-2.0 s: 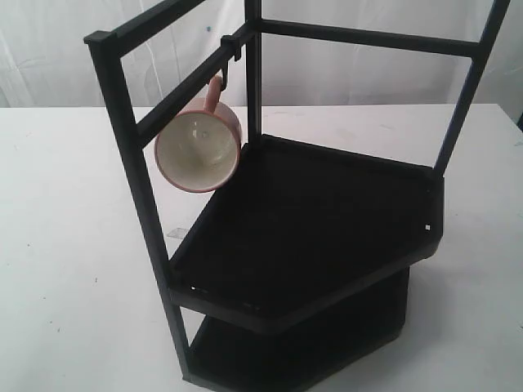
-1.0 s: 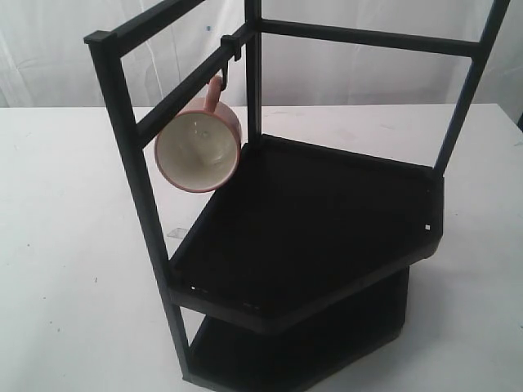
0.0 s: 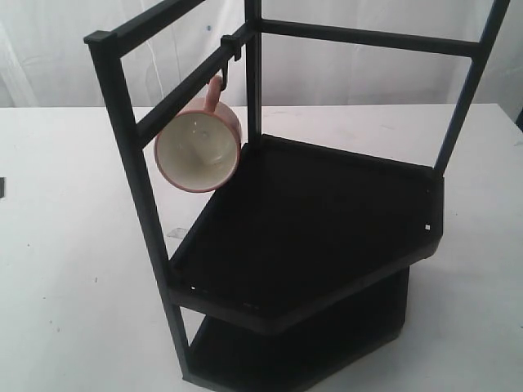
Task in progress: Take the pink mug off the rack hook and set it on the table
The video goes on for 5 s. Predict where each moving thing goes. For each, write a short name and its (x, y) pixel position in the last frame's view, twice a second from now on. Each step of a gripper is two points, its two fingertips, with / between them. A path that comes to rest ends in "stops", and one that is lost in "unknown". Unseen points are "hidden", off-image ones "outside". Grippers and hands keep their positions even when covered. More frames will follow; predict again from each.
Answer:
pink mug: (199, 145) (199, 145) (199, 145) (199, 145) (199, 145) (199, 145) (199, 145) (204, 139) (215, 127) (224, 127) (224, 127)
black corner shelf rack: (301, 217) (301, 217) (301, 217) (301, 217) (301, 217) (301, 217) (301, 217) (302, 211) (310, 201) (320, 202) (320, 202)
robot's left gripper: outside outside outside (72, 232)/(75, 233) outside (53, 155)/(57, 158) (130, 131)/(167, 168) (140, 127)/(181, 167) (140, 110)/(183, 142) (166, 132)/(200, 170) (76, 75)/(116, 90)

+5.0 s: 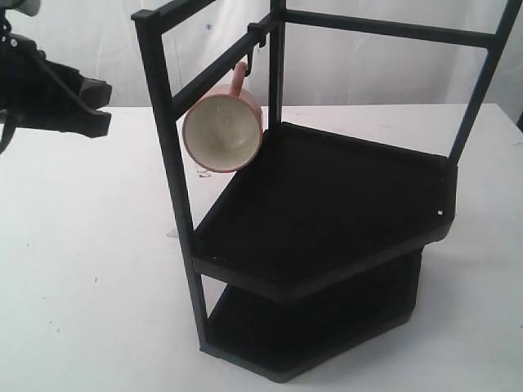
pink mug: (224, 127) (224, 127) (224, 127) (224, 126) (226, 120) (224, 119) (229, 120) (197, 107) (92, 127) (96, 149) (83, 182)
black corner shelf rack: (320, 202) (320, 202) (320, 202) (320, 202) (320, 202) (320, 202) (332, 207) stops
robot's left gripper: (76, 75)/(116, 90) (143, 108)/(152, 127) (174, 117)/(188, 152) (173, 107)/(193, 136) (179, 115)/(200, 141) (185, 107)/(200, 122) (189, 104)/(195, 109) (154, 85)/(160, 91) (47, 105)/(57, 110) (52, 133)/(62, 136) (37, 164)/(47, 168)

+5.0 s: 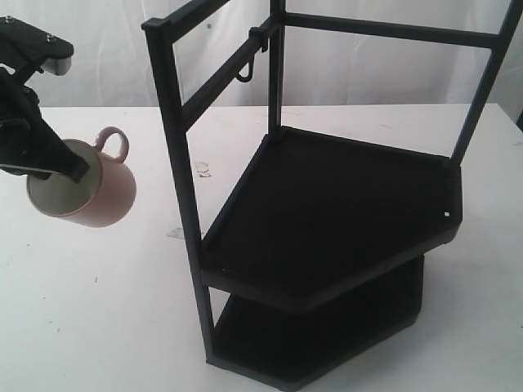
pink mug: (83, 182) (76, 211) (123, 223) (160, 231) (167, 236) (159, 240) (161, 242) stops
robot's left gripper: (37, 164)/(47, 168) (31, 191)/(40, 195) (104, 208)/(111, 212) (143, 224)/(150, 226) (131, 214)/(137, 218) (132, 216)/(142, 222) (115, 209)/(141, 225) (12, 110)/(16, 111) outside outside outside

